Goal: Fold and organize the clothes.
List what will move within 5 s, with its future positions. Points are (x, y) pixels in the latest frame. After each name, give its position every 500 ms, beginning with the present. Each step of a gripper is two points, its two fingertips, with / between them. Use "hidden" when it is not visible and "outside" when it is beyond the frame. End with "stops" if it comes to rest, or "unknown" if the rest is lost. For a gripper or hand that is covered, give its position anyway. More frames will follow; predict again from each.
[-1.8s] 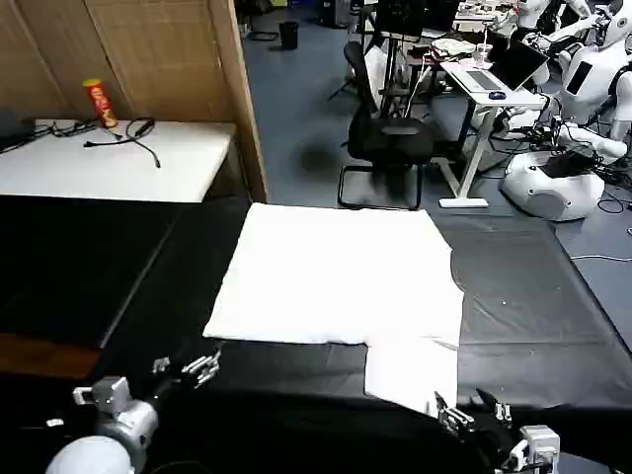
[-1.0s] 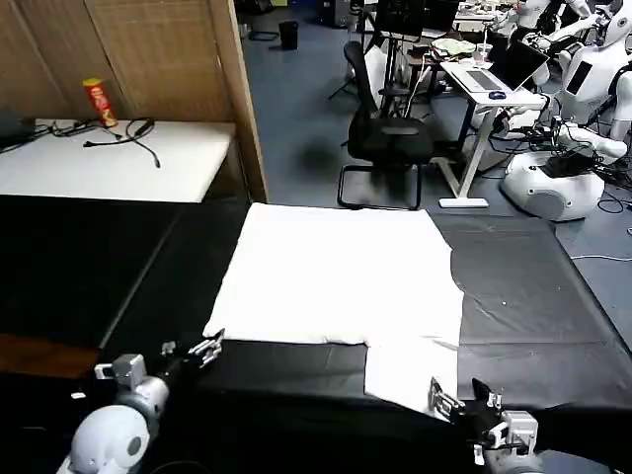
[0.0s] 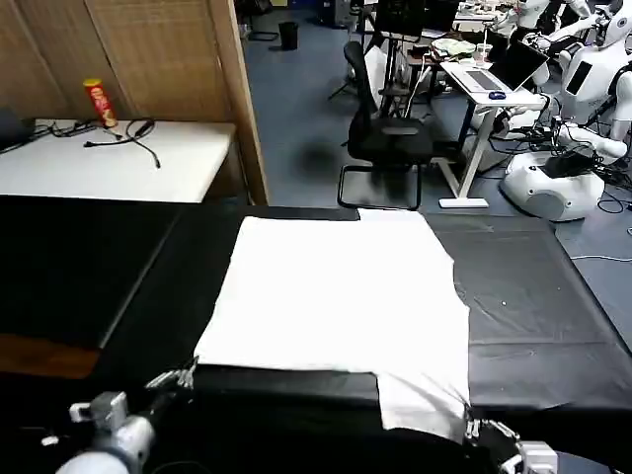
white North Face T-shirt: (346, 306) (344, 298) (340, 284) (337, 273) (337, 272) (337, 272) (337, 272) (336, 274) (333, 296) (331, 318) (330, 319)
left gripper: (197, 357)/(194, 358) (192, 335)/(189, 336) (195, 308)/(191, 309) (203, 287)/(199, 287) (213, 288)/(203, 288) (222, 304)/(197, 303) (223, 315)/(199, 314) (212, 319)/(208, 321) (199, 345)/(195, 347) (188, 371)/(177, 372) (195, 343)/(154, 340)
right gripper: (464, 405)/(468, 406) (458, 355)/(462, 356) (449, 307)/(453, 309) (436, 272)/(440, 274) (426, 272)/(436, 272) (427, 298)/(449, 294) (433, 316)/(453, 311) (447, 324)/(451, 324) (461, 351)/(465, 350) (467, 369)/(478, 367) (452, 324)/(491, 317)

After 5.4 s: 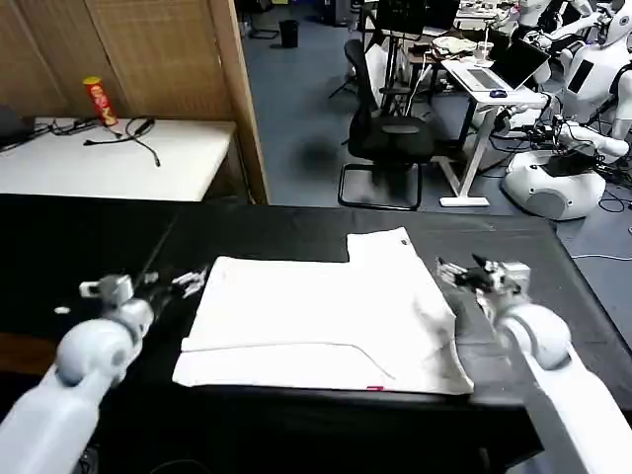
white North Face T-shirt: (330, 319) (330, 319) (330, 319) (325, 315) (321, 313) (321, 323) (321, 333) (320, 335) (320, 335) (320, 335) (320, 327)
left gripper: (208, 266)/(172, 265) (226, 258)/(211, 256) (232, 260)/(226, 258) (221, 250)/(216, 249) (210, 246)/(206, 246) (205, 278)/(201, 278) (201, 312)/(197, 313) (202, 317)/(193, 318) (211, 306)/(188, 307) (217, 298)/(193, 300) (214, 287)/(207, 288)
right gripper: (437, 259)/(473, 255) (406, 250)/(426, 246) (395, 255)/(400, 252) (407, 248)/(411, 245) (419, 247)/(423, 245) (433, 279)/(437, 278) (436, 317)/(440, 314) (432, 320)/(443, 317) (423, 299)/(448, 297) (417, 288)/(443, 286) (425, 284)/(433, 283)

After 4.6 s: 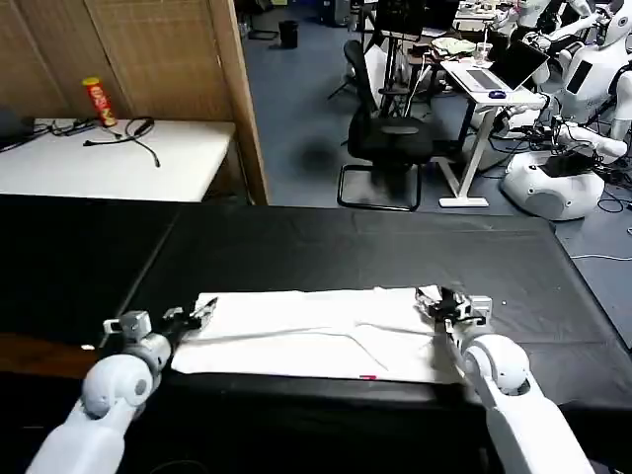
white North Face T-shirt: (320, 335) (320, 325) (325, 314) (325, 314) (325, 314) (325, 314) (325, 314) (265, 313) (260, 314) (289, 316) (296, 316)
left gripper: (217, 297)/(197, 299) (213, 284)/(209, 285) (212, 277)/(192, 276) (216, 281)/(191, 281) (219, 284)/(191, 285) (219, 293)/(199, 294) (217, 306)/(213, 307) (157, 297)/(153, 299) (207, 295)/(202, 297) (314, 297)/(307, 299) (345, 300)/(328, 300)
right gripper: (417, 288)/(439, 287) (427, 282)/(432, 281) (428, 274)/(451, 272) (422, 279)/(451, 276) (417, 285)/(450, 280) (414, 288)/(449, 281) (412, 288)/(447, 281) (409, 293)/(445, 286) (415, 299)/(452, 293) (423, 305)/(461, 300) (412, 305)/(449, 299)

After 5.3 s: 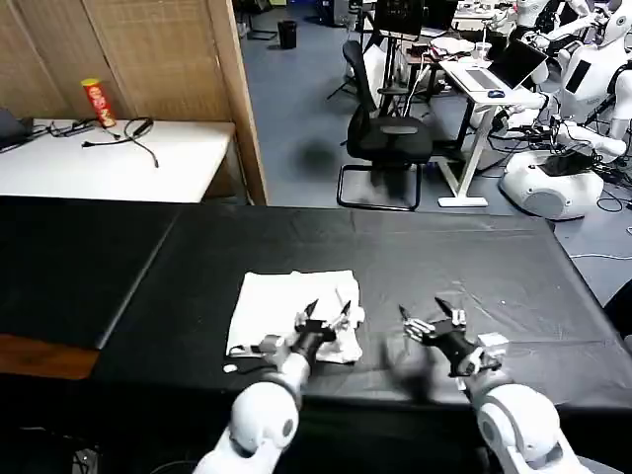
white North Face T-shirt: (297, 317) (297, 317) (298, 317) (299, 317) (265, 312) (153, 293) (210, 301) (237, 305) (249, 307) (280, 308) (328, 308)
left gripper: (351, 301)/(318, 299) (265, 294)/(227, 294) (256, 297)/(234, 298) (253, 301)/(247, 304) (213, 295)/(208, 299) (142, 251)/(137, 255) (243, 279)/(238, 282) (266, 284)/(249, 283) (255, 277)/(222, 274) (250, 277)/(209, 273) (250, 281)/(209, 279)
right gripper: (399, 305)/(436, 297) (344, 311)/(377, 294) (349, 299)/(382, 285) (358, 286)/(391, 274) (384, 282)/(421, 274) (388, 281)/(425, 275) (388, 292)/(425, 286) (356, 297)/(388, 295) (313, 298)/(338, 302) (324, 300)/(349, 301) (382, 302)/(413, 293)

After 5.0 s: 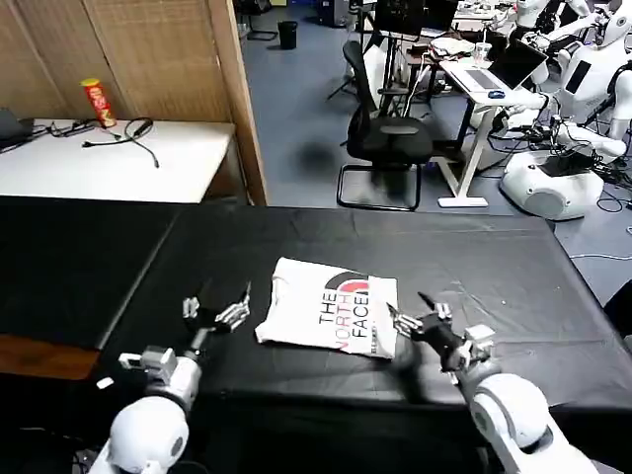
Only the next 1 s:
left gripper: (250, 281)/(209, 279) (236, 307)/(186, 310) (221, 357)/(169, 358)
right gripper: (386, 302)/(418, 292) (410, 327)/(450, 315) (437, 381)/(487, 380)

